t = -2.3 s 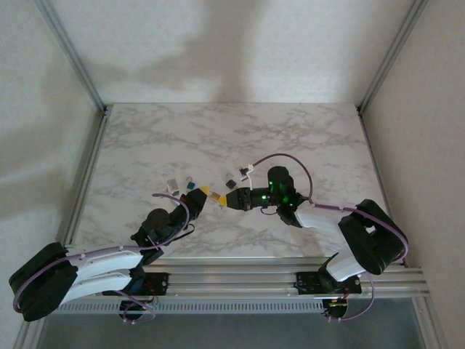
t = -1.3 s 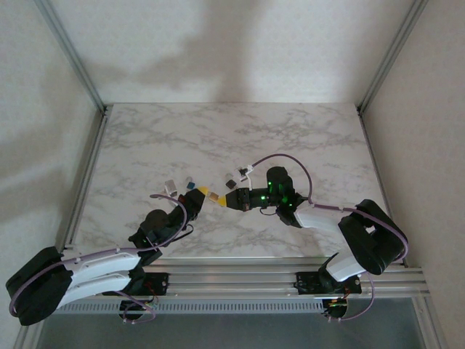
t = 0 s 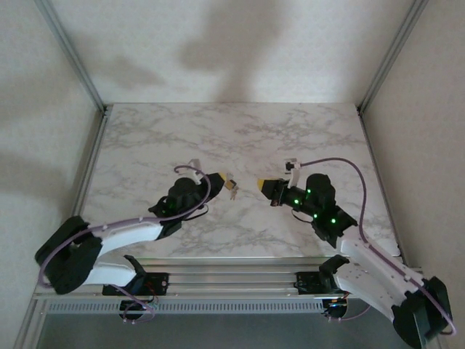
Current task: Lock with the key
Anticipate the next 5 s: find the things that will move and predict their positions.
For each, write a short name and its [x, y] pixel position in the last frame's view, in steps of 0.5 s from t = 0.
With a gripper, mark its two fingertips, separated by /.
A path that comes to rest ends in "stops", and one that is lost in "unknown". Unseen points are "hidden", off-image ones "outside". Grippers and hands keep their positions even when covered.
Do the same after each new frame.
brass padlock: [228, 183] [258, 182] [267, 184] [272, 185] stops
small single key: [259, 180] [284, 176] [288, 178] [291, 179] [290, 180] [289, 182] hidden hidden hidden hidden hidden
robot's left gripper: [222, 175]/[222, 175] [263, 174]/[263, 174] [271, 180]/[271, 180] [271, 178]/[271, 178] [269, 179]/[272, 178] [263, 174]/[270, 174] [249, 145]/[266, 145] [213, 165]/[238, 166] [183, 171]/[208, 167] [169, 173]/[194, 165] [165, 174]/[190, 165]
robot's right gripper: [259, 182]/[259, 182] [286, 182]/[286, 182] [291, 182]/[291, 182] [291, 183]/[291, 183] [290, 183]/[290, 183] [289, 185]/[289, 185] [286, 186]/[286, 186] [282, 186]/[282, 186] [278, 182]/[278, 182] stops

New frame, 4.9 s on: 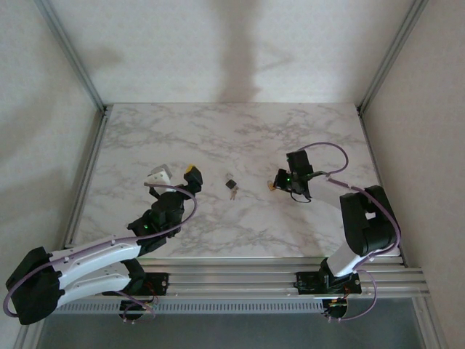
robot's right gripper: [279, 182]/[279, 182] [278, 183]/[278, 183] [277, 183]/[279, 184] [277, 183]/[279, 184] [273, 180]/[284, 183] [254, 183]/[270, 185] [229, 182]/[251, 177] [225, 187]/[245, 178] [223, 190]/[239, 181] [226, 190]/[237, 183] [226, 190]/[234, 185]

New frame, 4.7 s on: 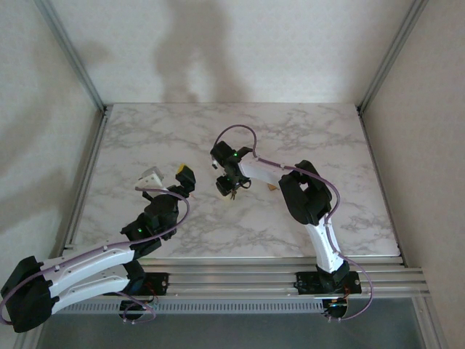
black padlock: hidden hidden hidden hidden hidden [227, 191] [226, 193] [222, 196] [220, 196] stops
silver keys on ring: [234, 193] [231, 196] [231, 198] [231, 199] [231, 199] [228, 203] [227, 205] [225, 207] [223, 208] stops
robot's left gripper: [158, 175]/[181, 164] [158, 175]/[181, 164] [158, 176]/[182, 165] [158, 176]/[182, 165] [160, 177]/[184, 167] [171, 176]/[195, 169] [185, 177]/[206, 171] [200, 182]/[217, 176] [211, 186]/[221, 182] [215, 185]/[221, 182] [218, 184]/[220, 182]
robot's right gripper: [226, 190]/[236, 183] [227, 189]/[234, 185] [228, 189]/[233, 186] [232, 195]/[237, 193] [228, 195]/[232, 193] [225, 198]/[229, 196] [225, 201]/[229, 199] [221, 204]/[225, 202] [220, 204]/[223, 202] [219, 205]/[222, 202] [217, 207]/[221, 205]

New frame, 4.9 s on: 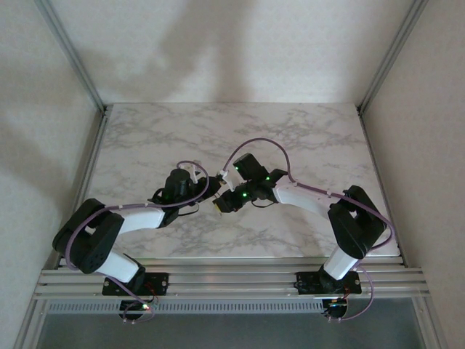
black padlock: [218, 198] [218, 198] [218, 197] [217, 197] [215, 198] [213, 198] [213, 198] [216, 197] [219, 194] [222, 190] [224, 187]
silver keys on ring: [221, 209] [220, 209] [220, 209] [219, 209] [218, 209] [217, 209] [217, 209] [221, 206] [225, 204] [228, 202] [230, 201]
robot's left gripper: [217, 183]/[220, 182] [218, 184]/[220, 183] [219, 182]/[219, 182] [218, 182]/[219, 181] [217, 181]/[217, 181] [215, 182]/[215, 182] [215, 181]/[215, 181] [219, 177]/[219, 177] [223, 174]/[223, 174] [221, 167]/[221, 167] [224, 169]/[224, 169]
robot's right gripper: [217, 207]/[221, 205] [216, 205]/[220, 203] [216, 205]/[220, 203] [216, 205]/[219, 202] [214, 205]/[219, 201] [215, 207]/[222, 201] [225, 190]/[236, 185] [224, 189]/[231, 186] [223, 190]/[227, 188] [220, 197]/[221, 194] [218, 194]/[219, 192]

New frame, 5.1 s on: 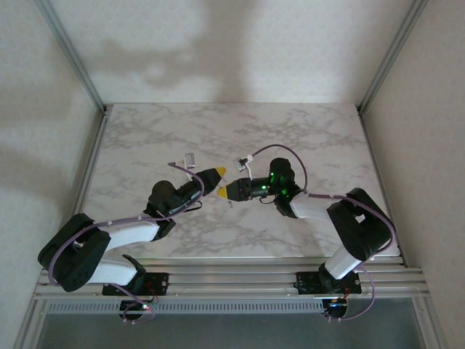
robot's right gripper: [218, 194]/[218, 193] [220, 194]/[219, 194] [226, 191]/[226, 190] [227, 192]/[227, 190] [228, 195]/[228, 193] [228, 194]/[228, 193] [227, 194]/[227, 194] stops

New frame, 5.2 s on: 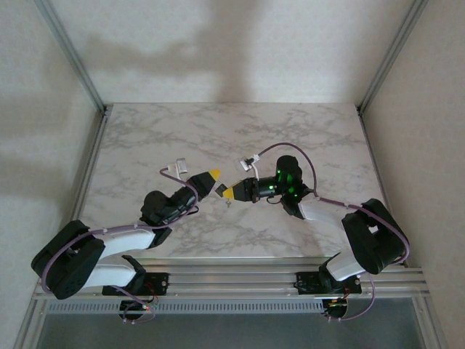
black padlock: [221, 189] [223, 188] [225, 188] [227, 188] [229, 188] [231, 188] [231, 189] [233, 191] [234, 191] [232, 185] [234, 178]
silver keys on ring: [228, 201] [230, 200] [232, 200] [235, 200] [237, 200] [238, 200] [239, 200] [241, 201] [241, 202] [241, 197] [241, 186]
robot's left gripper: [219, 172]/[219, 172] [221, 172]/[221, 172] [224, 172]/[224, 172] [226, 173]/[226, 173] [228, 173]/[228, 173] [230, 173]/[230, 173] [231, 173]/[231, 173] [232, 175]/[232, 175] [232, 176]/[232, 176] [231, 171]/[231, 170] [232, 165]/[232, 165]
robot's right gripper: [224, 193]/[224, 193] [226, 192]/[226, 192] [228, 192]/[228, 192] [231, 192]/[231, 192] [232, 192]/[232, 192] [234, 191]/[234, 191] [234, 192]/[234, 192] [234, 189]/[235, 189] [237, 178]/[240, 178] [244, 175]/[254, 173] [246, 174]/[258, 175]

